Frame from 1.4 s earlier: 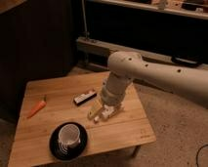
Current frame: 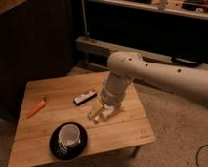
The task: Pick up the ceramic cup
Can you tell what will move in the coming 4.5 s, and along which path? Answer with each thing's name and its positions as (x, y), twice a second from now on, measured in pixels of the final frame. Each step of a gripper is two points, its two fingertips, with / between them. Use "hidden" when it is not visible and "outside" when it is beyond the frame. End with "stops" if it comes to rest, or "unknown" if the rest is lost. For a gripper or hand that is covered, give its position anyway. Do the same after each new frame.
white ceramic cup: (69, 135) (69, 135) (69, 135) (69, 135) (69, 135) (69, 135) (69, 135) (69, 135) (68, 137) (67, 129)
robot's right gripper: (91, 119)/(114, 112) (89, 119)/(112, 113) (81, 120)/(105, 116) (75, 125)/(97, 119) (70, 132)/(91, 125) (65, 136)/(87, 128) (64, 138)/(85, 130) (69, 136)/(82, 131) (73, 133)/(76, 131) (75, 122)/(79, 121)

